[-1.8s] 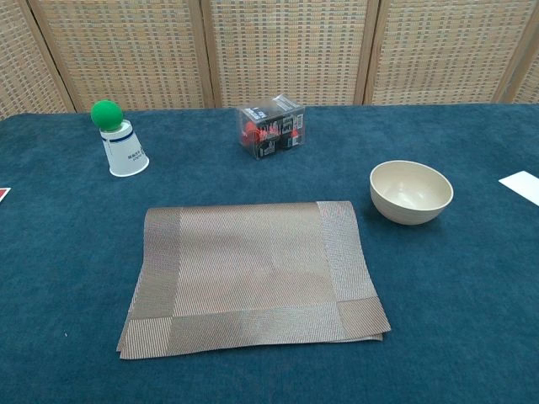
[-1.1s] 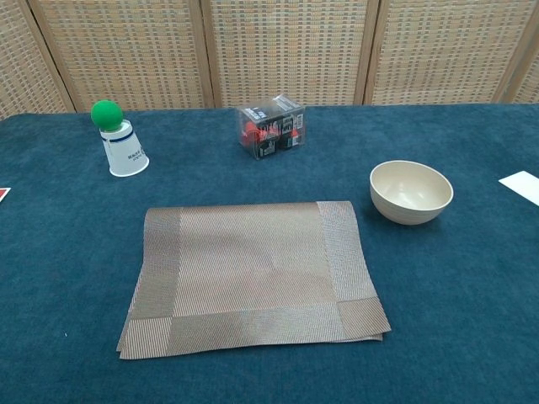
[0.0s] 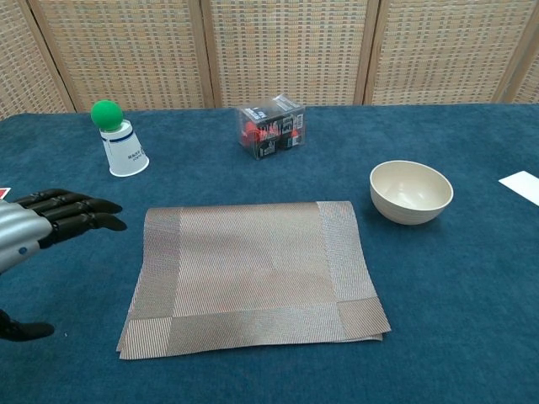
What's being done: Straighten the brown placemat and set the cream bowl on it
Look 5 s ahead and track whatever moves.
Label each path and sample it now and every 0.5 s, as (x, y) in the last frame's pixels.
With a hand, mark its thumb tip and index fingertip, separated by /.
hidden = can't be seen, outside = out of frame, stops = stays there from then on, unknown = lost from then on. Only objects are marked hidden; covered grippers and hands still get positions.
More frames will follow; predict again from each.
brown woven placemat: (254, 276) (254, 276) (254, 276) (255, 275) (255, 274) (256, 273) (255, 273) (254, 272) (251, 262) (250, 237) (251, 226)
left robot hand: (51, 329)/(125, 226) (83, 353)/(160, 251) (109, 367)/(186, 268) (124, 361)/(194, 273) (132, 350)/(174, 304) (135, 340)/(147, 328) (134, 327)/(140, 325) (136, 274)/(142, 272) (152, 197)/(157, 193) (163, 125)/(168, 120) (150, 103)/(162, 69)

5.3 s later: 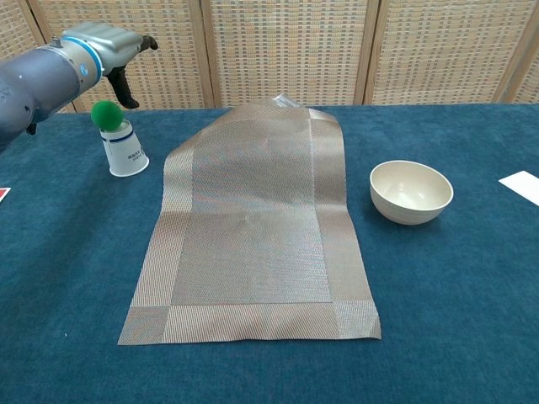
cream bowl: (411, 192) (411, 192) (411, 192) (411, 192) (411, 192) (411, 192) (411, 192) (411, 192) (414, 191) (430, 182) (465, 164)
left robot hand: (136, 105)/(156, 47) (112, 120)/(131, 53) outside outside outside outside outside outside outside outside outside
right robot hand: outside outside outside outside (528, 218)/(500, 159) (460, 226)/(444, 188) (447, 227)/(433, 192) (433, 234)/(423, 204) (422, 232)/(424, 207) (424, 219)/(433, 202) (460, 202)/(469, 186)

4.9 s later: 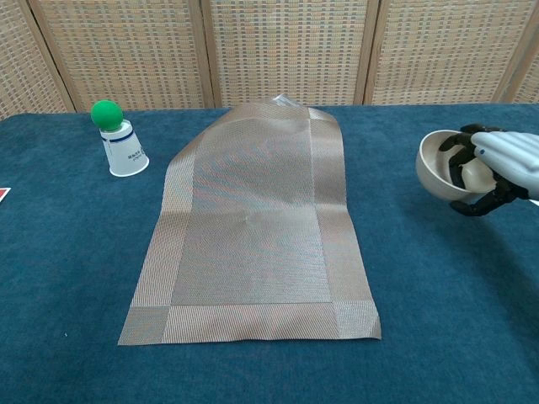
cream bowl: (456, 166) (518, 151) (533, 168) (536, 182) stops
right robot hand: (451, 205)/(461, 189) (514, 188)/(524, 171) outside outside (533, 211)/(507, 114) (448, 236)/(410, 131) (403, 286)/(358, 180) (409, 331)/(363, 216) (397, 343)/(357, 230) (383, 352)/(350, 241) (373, 337)/(345, 231)

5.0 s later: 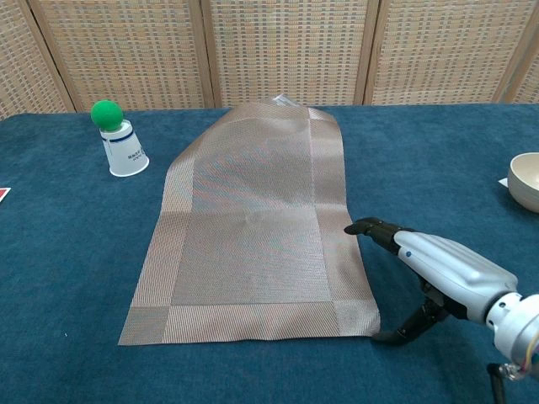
brown woven placemat: (252, 227) (251, 225) (250, 222) (250, 222) (250, 221) (277, 232) (326, 250) (384, 253) (411, 247) stops
right robot hand: (373, 337)/(345, 231) (363, 319)/(341, 238) (353, 290)/(340, 251) (353, 283)/(350, 266) (356, 274)/(356, 268) (412, 271)/(411, 264) (475, 267)/(472, 258) outside outside outside outside

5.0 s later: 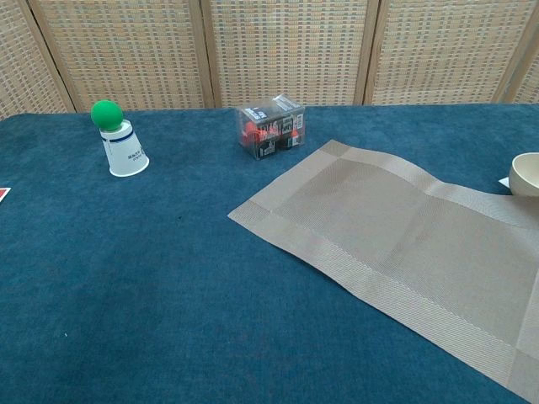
brown woven placemat: (413, 250) (413, 250) (413, 250) (413, 250) (413, 250) (414, 251) (416, 252) (410, 258) (389, 260) (350, 266) (321, 289)
left robot hand: outside (78, 179)/(120, 82) (129, 188)/(174, 100) (187, 205)/(234, 130) (220, 219)/(266, 153) (239, 217)/(284, 165) (254, 213)/(287, 178) (252, 208)/(263, 197) (230, 208)/(242, 196) (169, 231)/(185, 218) (128, 288)/(151, 273)

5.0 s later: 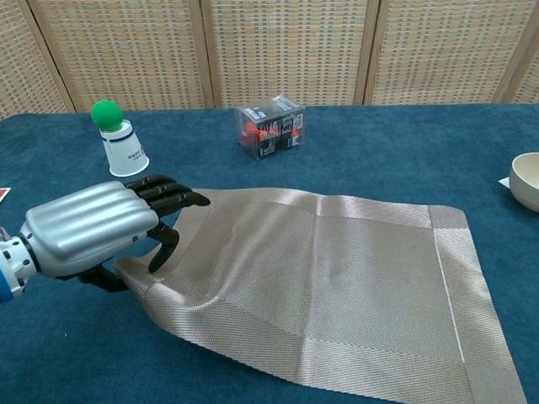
brown woven placemat: (322, 288) (312, 305) (308, 309) stops
left robot hand: (129, 284)/(152, 270) (108, 335)/(141, 318) (99, 348)/(177, 293) (77, 339)/(171, 255) (62, 320)/(151, 265) (105, 335)/(195, 330) (133, 354)/(216, 351) (108, 296)/(186, 243) (8, 196)/(35, 107) outside outside

